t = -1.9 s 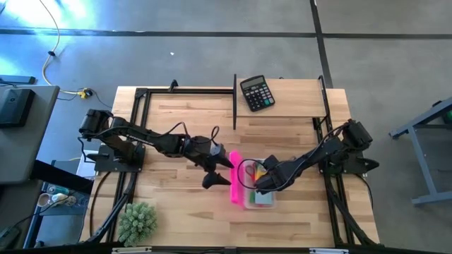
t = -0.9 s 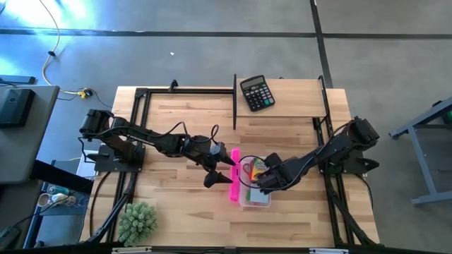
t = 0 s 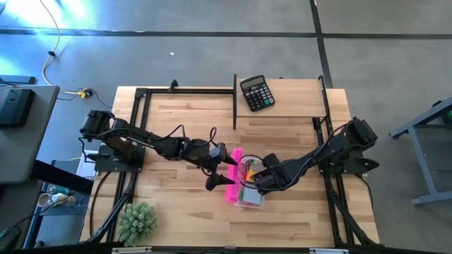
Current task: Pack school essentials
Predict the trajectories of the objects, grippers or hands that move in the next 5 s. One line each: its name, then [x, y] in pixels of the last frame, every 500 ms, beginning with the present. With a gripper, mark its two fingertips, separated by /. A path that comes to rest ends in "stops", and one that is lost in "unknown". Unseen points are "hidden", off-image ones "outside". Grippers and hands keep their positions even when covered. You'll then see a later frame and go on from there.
robot's left gripper: [237, 166]/[235, 183] [237, 168]/[235, 185] [238, 167]/[236, 185] [240, 167]/[238, 185] [245, 167]/[243, 185] [245, 166]/[243, 185] [245, 166]/[244, 184] [245, 165]/[244, 184] [244, 166]/[242, 184] [235, 160]/[234, 178] [230, 157]/[231, 175]
robot's right gripper: [266, 175]/[272, 172] [271, 175]/[277, 172] [278, 175]/[285, 172] [278, 166]/[284, 163] [271, 168]/[277, 165] [252, 187]/[255, 181] [237, 198]/[239, 191] [234, 196]/[236, 190] [238, 194]/[241, 188] [250, 182]/[254, 177] [255, 180]/[260, 176]

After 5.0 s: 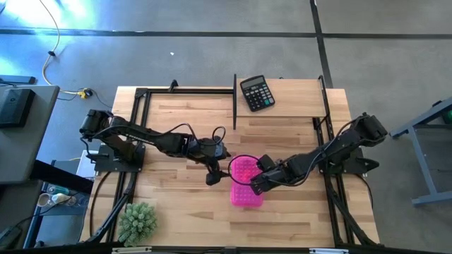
pencil box with pink lid: [247, 181] [247, 181] [247, 181] [244, 181] [234, 176] [230, 169] stops
robot's left gripper: [230, 157]/[231, 175] [228, 158]/[227, 177] [226, 159]/[226, 178] [215, 150]/[217, 169] [206, 138]/[209, 157] [208, 144]/[211, 164] [219, 162]/[220, 182] [228, 176]/[228, 196] [228, 182]/[229, 202] [224, 180]/[225, 199] [222, 180]/[222, 200]
robot's right gripper: [255, 180]/[260, 176] [260, 175]/[265, 171] [266, 185]/[272, 181] [262, 199]/[267, 195] [241, 195]/[245, 191] [237, 187]/[241, 182] [236, 158]/[240, 154] [227, 137]/[230, 133] [223, 141]/[226, 137] [226, 145]/[229, 141] [228, 144]/[232, 140]

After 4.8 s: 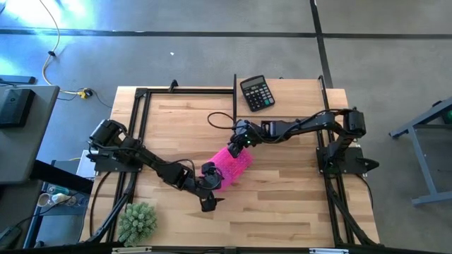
robot's left gripper: [222, 180]/[223, 199] [220, 180]/[220, 199] [218, 180]/[218, 200] [214, 176]/[214, 195] [213, 175]/[213, 195] [216, 178]/[215, 198] [216, 178]/[212, 199] [213, 168]/[208, 189] [195, 160]/[188, 180] [178, 152]/[169, 171] [180, 159]/[171, 177]
robot's right gripper: [228, 144]/[232, 140] [228, 146]/[232, 142] [233, 152]/[237, 148] [237, 161]/[241, 157] [238, 161]/[242, 157] [238, 157]/[242, 153] [240, 152]/[243, 147] [248, 151]/[249, 143] [252, 158]/[254, 150] [261, 153]/[263, 146] [271, 150]/[272, 144]

